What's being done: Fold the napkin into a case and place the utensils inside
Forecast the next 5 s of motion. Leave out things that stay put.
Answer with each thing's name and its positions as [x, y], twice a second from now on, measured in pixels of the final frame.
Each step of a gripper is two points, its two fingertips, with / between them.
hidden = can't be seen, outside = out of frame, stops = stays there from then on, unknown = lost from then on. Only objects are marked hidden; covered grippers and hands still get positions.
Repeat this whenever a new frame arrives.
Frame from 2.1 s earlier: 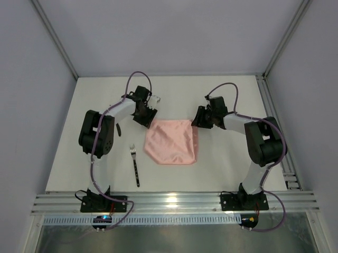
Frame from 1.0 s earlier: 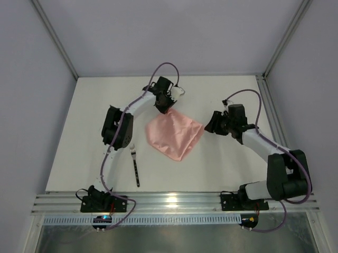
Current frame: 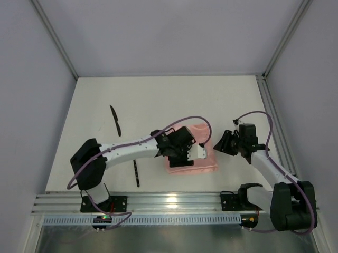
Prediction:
pink napkin: [190, 150] [190, 150] [189, 149] [186, 139] [184, 129] [185, 128] [186, 129] [186, 131] stops
robot's left gripper: [179, 154]/[179, 164] [181, 161]/[182, 168] [179, 165]/[179, 174] [174, 149]/[174, 152] [166, 145]/[166, 152] [160, 140]/[161, 145] [159, 142]/[159, 142] [155, 141]/[155, 141] [163, 143]/[164, 149] [175, 148]/[175, 152] [177, 148]/[177, 154]
robot's right gripper: [214, 148]/[219, 149] [213, 154]/[217, 156] [211, 153]/[213, 154] [208, 145]/[208, 145] [206, 136]/[210, 138] [201, 146]/[203, 146] [203, 142]/[204, 143] [200, 150]/[200, 150] [199, 154]/[199, 154] [197, 153]/[197, 153] [196, 152]/[196, 152]

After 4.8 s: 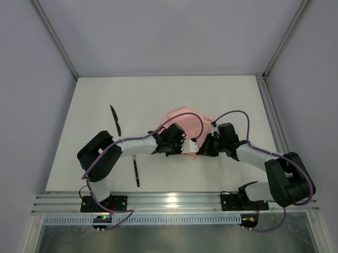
robot's left gripper: [176, 148]/[176, 152] [180, 144]/[180, 151] [181, 148]/[182, 155] [182, 152]/[182, 152] [184, 144]/[184, 144] [183, 143]/[183, 143] [181, 144]/[181, 144] [181, 143]/[181, 143] [180, 146]/[180, 146] [176, 151]/[176, 151] [175, 153]/[175, 157]
robot's right gripper: [197, 153]/[197, 153] [195, 150]/[195, 150] [196, 148]/[196, 148] [197, 146]/[197, 147] [202, 153]/[202, 153] [197, 155]/[197, 155] [195, 150]/[195, 150] [196, 149]/[196, 149] [193, 147]/[193, 147] [194, 147]/[194, 147] [203, 139]/[204, 139]

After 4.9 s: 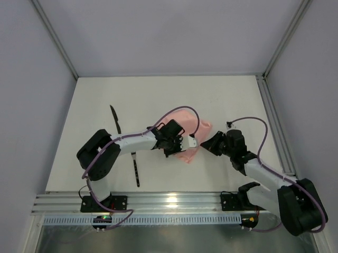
pink napkin: [184, 134] [183, 135] [181, 135] [180, 135] [180, 135] [180, 135] [181, 136] [183, 136] [181, 137] [179, 142] [177, 149]
robot's left gripper: [175, 154]/[175, 154] [175, 150]/[176, 159] [144, 124]/[151, 129] [143, 132]/[148, 140] [153, 138]/[149, 148] [154, 139]/[152, 141] [153, 138]/[153, 138] [152, 141]/[152, 141] [152, 144]/[152, 144] [152, 145]/[152, 145] [148, 149]/[148, 150]
robot's right gripper: [201, 144]/[202, 145] [198, 139]/[199, 139] [188, 143]/[189, 143] [183, 139]/[186, 137] [182, 140]/[185, 138] [182, 142]/[185, 139] [182, 144]/[187, 138] [171, 166]/[178, 152] [168, 157]/[177, 145] [174, 151]/[174, 151] [169, 162]/[169, 162]

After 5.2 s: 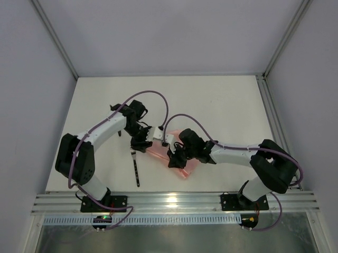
pink napkin: [176, 152] [177, 150] [177, 151] [177, 150] [175, 153] [174, 156] [174, 154] [174, 151] [176, 147] stops
robot's left gripper: [147, 146]/[145, 153] [154, 141]/[151, 154] [155, 146]/[155, 146] [155, 145]/[155, 145] [155, 144]/[155, 144] [147, 156]/[147, 157] [154, 146]/[154, 152] [159, 145]/[159, 145] [159, 143]/[159, 143] [160, 142]/[160, 142] [161, 140]/[161, 140]
robot's right gripper: [169, 165]/[169, 165] [170, 162]/[170, 162] [170, 163]/[171, 160] [174, 167]/[178, 160] [176, 166]/[176, 166] [172, 173]/[172, 173] [180, 171]/[180, 171] [179, 168]/[179, 168] [183, 154]/[190, 150] [186, 142]/[186, 142] [184, 142]/[184, 142]

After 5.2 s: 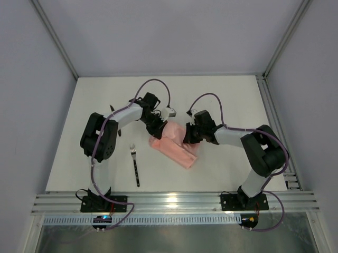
robot's left gripper: [161, 139]/[161, 139] [161, 136]/[161, 136] [160, 133]/[160, 133] [160, 132]/[160, 132] [160, 132]/[160, 132] [156, 127]/[160, 131] [152, 117]/[157, 122] [155, 116]/[156, 118] [163, 126]/[164, 127] stops
robot's right gripper: [184, 142]/[184, 142] [184, 142]/[184, 142] [183, 143]/[183, 143] [180, 137]/[185, 135] [172, 144]/[177, 141] [173, 143]/[173, 143] [174, 141]/[174, 141] [174, 141]/[174, 141] [173, 140]/[174, 140] [180, 134]/[185, 132] [176, 150]/[176, 150]

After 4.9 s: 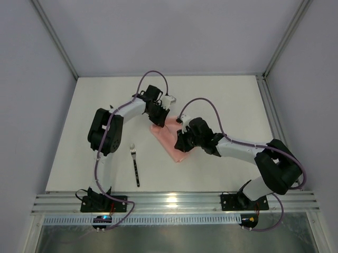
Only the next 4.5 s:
pink napkin: [177, 138] [176, 137] [176, 135] [177, 135] [180, 135] [184, 133] [182, 137] [188, 143] stops
robot's left gripper: [163, 126]/[164, 127] [162, 125]/[166, 128] [167, 121]/[171, 125] [165, 139]/[168, 142] [166, 136]/[170, 140] [171, 133]/[174, 137] [172, 133]/[175, 137] [176, 139]/[178, 144] stops
robot's right gripper: [175, 146]/[176, 146] [178, 149]/[178, 149] [179, 147]/[179, 147] [178, 143]/[179, 143] [189, 126]/[195, 126] [192, 130]/[193, 130] [192, 145]/[196, 145] [198, 113]/[204, 113] [181, 122]/[186, 118] [184, 124]/[190, 120]

